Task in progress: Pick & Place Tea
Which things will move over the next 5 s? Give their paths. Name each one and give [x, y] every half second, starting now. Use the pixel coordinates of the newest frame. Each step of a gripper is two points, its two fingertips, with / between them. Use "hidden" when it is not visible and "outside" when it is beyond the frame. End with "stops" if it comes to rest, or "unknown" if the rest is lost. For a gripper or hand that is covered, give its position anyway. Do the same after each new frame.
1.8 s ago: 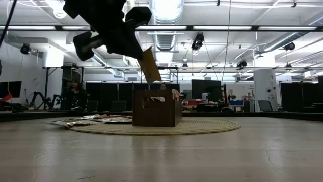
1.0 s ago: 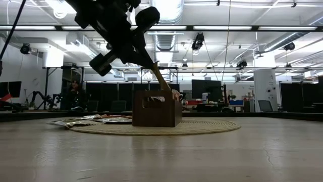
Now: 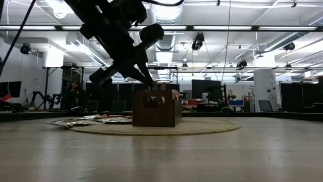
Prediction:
yellow tea packet: [157, 95] [158, 94] [158, 92] [158, 92] [155, 96] [154, 102] stops
robot's left gripper: [153, 84]/[153, 84] [156, 82]/[156, 82] [159, 79]/[153, 84] [159, 79]/[153, 85] [154, 81]/[148, 85] [143, 82]/[137, 86] [145, 57]/[140, 61] [136, 27]/[134, 26] [123, 37]/[126, 38] [103, 61]/[111, 59] [96, 85]/[104, 85]

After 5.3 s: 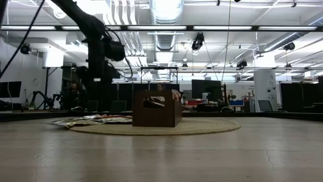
yellow tea packet: [95, 117] [95, 117] [96, 118] [97, 117] [99, 109] [103, 90] [111, 71] [120, 58] [137, 59] [148, 63] [146, 66]
robot's left gripper: [93, 96]/[101, 97] [88, 104]/[96, 107] [86, 113]/[94, 116] [93, 116]/[94, 116] [94, 109]/[94, 109] [100, 85]/[100, 85] [107, 67]/[107, 67] [120, 60]/[120, 60] [134, 62]/[134, 62] [143, 69]/[143, 69] [135, 69]/[135, 69]
robot's right gripper: outside outside outside outside outside outside outside/[217, 1] outside/[220, 1] [226, 5]/[226, 8] [236, 14]/[235, 16] [235, 19]/[234, 20]

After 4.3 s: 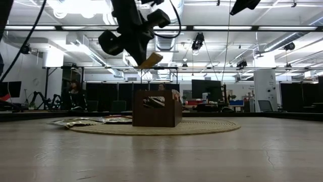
yellow tea packet: [149, 62] [147, 64] [144, 67] [137, 79] [145, 75] [156, 72] [158, 78] [156, 83] [155, 87] [154, 93] [154, 98]
robot's left gripper: [144, 67]/[144, 67] [142, 67]/[142, 67] [136, 71]/[136, 71] [130, 82]/[130, 82] [138, 77]/[138, 77] [153, 74]/[153, 74] [148, 77]/[148, 77] [147, 87]/[147, 87] [146, 88]/[147, 88] [140, 88]/[145, 88] [140, 79]/[147, 79]
robot's right gripper: [233, 12]/[232, 13] [236, 16]/[235, 17] [235, 21]/[234, 22] stops

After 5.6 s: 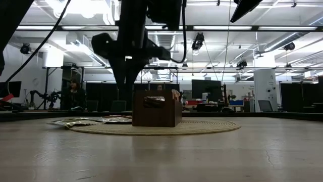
yellow tea packet: [154, 104] [164, 104] [167, 104] [168, 103] stops
yellow tea packet: [154, 98] [165, 98] [167, 98] [170, 97] [172, 95] [175, 93] [177, 92] [175, 94] stops
brown wooden box: [157, 109] [164, 109] [167, 109] [169, 109] [172, 109] stops
robot's left gripper: [122, 89]/[128, 90] [142, 96]/[148, 96] [143, 88]/[149, 87] [138, 99]/[145, 99] [149, 93]/[155, 91] [164, 86]/[170, 83] [170, 84]/[177, 80] [157, 72]/[163, 69] [143, 81]/[146, 80] [143, 90]/[143, 90] [149, 94]/[149, 94]

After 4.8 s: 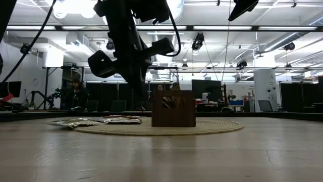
robot's left gripper: [143, 95]/[143, 95] [151, 94]/[151, 94] [160, 90]/[160, 90] [171, 83]/[171, 83] [178, 78]/[178, 78] [182, 73]/[182, 73] [153, 51]/[153, 51] [136, 66]/[146, 61] [124, 75]/[132, 72] [113, 91]/[117, 90] [112, 107]/[115, 108]
robot's right gripper: [231, 18]/[230, 20] [231, 18]/[230, 19] [231, 18]/[230, 20] [231, 18]/[230, 20] [231, 18]/[230, 20] [231, 18]/[230, 20] [231, 18]/[230, 20] [231, 18]/[230, 20] [229, 17]/[228, 18] [223, 12]/[223, 14] [223, 12]/[223, 14]

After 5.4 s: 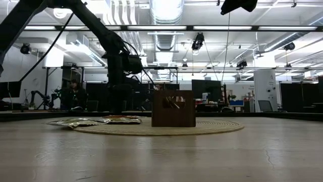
orange tea packet: [116, 118] [115, 117] [123, 99] [132, 80] [143, 56] [151, 36] [158, 26] [173, 20] [173, 21] [174, 18] [176, 12]
robot's left gripper: [116, 109]/[119, 110] [113, 117]/[116, 119] [114, 117]/[114, 117] [126, 92]/[126, 92] [136, 57]/[136, 57] [143, 38]/[143, 38] [149, 31]/[149, 31] [162, 25]/[162, 25] [163, 24]/[163, 24] stops
robot's right gripper: [222, 11]/[222, 13] [222, 11]/[222, 13] [221, 12]/[222, 14] [222, 12]/[222, 14] [231, 19]/[231, 21] [233, 21]/[233, 22] [218, 3]/[217, 6] [204, 1]/[206, 11] [183, 10]/[188, 23] [171, 7]/[176, 21] [173, 14]/[173, 14]

